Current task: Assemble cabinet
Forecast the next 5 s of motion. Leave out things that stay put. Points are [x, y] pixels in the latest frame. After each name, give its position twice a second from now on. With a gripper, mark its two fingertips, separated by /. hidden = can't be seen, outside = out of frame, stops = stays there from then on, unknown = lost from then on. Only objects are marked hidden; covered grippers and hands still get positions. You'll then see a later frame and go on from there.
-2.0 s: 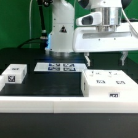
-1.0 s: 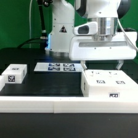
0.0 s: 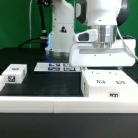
white cabinet body with doors: [108, 85] [108, 85] [108, 85] [108, 85] [108, 85] [108, 80] [108, 78] [108, 77] [107, 75] [108, 72] [108, 71]
gripper: [88, 81]/[114, 81] [86, 83]/[111, 82] [88, 84]/[112, 84] [96, 84]/[103, 84] [96, 84]/[103, 84] [97, 76]/[104, 75] [97, 67]/[104, 67] [97, 64]/[104, 64] [96, 62]/[103, 62] [98, 57]/[105, 57] [98, 52]/[105, 52]

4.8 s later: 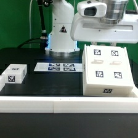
white cabinet body with doors: [108, 72] [107, 71] [107, 66] [106, 67] [106, 68] [105, 73] [105, 74] stops
gripper: [98, 55]/[105, 55] [98, 53]/[105, 53] [99, 46]/[106, 46] [99, 45]/[106, 45] [99, 46]/[105, 46] [103, 45]/[108, 46] [97, 45]/[113, 46] [92, 46]/[118, 48] [87, 54]/[112, 57] [84, 57]/[108, 59] [59, 60]/[83, 60]

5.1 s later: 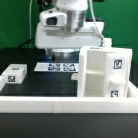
white cabinet top block: [15, 73] [15, 73] [15, 73] [15, 73] [15, 73] [15, 73] [16, 74] [17, 74] [29, 59] [52, 37] [70, 29]
gripper: [53, 61]/[78, 60] [41, 61]/[66, 60] [15, 64]/[40, 64] [3, 64]/[28, 64] [3, 65]/[28, 65] [2, 70]/[27, 70] [7, 71]/[25, 71] [7, 71]/[25, 71] [16, 60]/[34, 59] [40, 33]/[59, 34] [53, 24]/[73, 25]

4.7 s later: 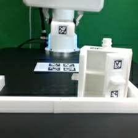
white cabinet top block: [63, 28] [75, 29] [88, 29] [100, 29] [110, 31] [110, 36] [110, 38] stops
gripper: [51, 24]/[72, 25] [53, 25]/[73, 26] [77, 25]/[99, 27] [86, 24]/[109, 27] [95, 26]/[118, 29] [95, 32]/[118, 34] [95, 34]/[117, 36] [92, 34]/[121, 37] [91, 28]/[123, 30] [90, 30]/[122, 32] [90, 39]/[121, 41]

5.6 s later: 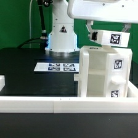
white cabinet top block: [110, 38] [109, 38] [105, 38] [106, 37] [109, 38] [112, 38] [111, 38] [108, 38] stops
gripper: [95, 40]/[117, 41] [95, 39]/[117, 41] [96, 40]/[119, 42] [99, 40]/[120, 43] [103, 40]/[120, 43] [112, 42]/[121, 42] [118, 42]/[119, 42] [121, 41]/[120, 41] [122, 30]/[123, 27] [118, 31]/[131, 28] [113, 32]/outside

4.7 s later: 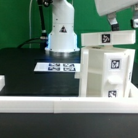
gripper: [116, 31]/[135, 28] [111, 32]/outside [108, 30]/outside [107, 34]/outside [109, 35]/outside [109, 25]/[136, 21] [107, 25]/[124, 24] [107, 29]/[114, 30] [107, 38]/[113, 37] [107, 38]/[111, 38] [104, 38]/[114, 38]

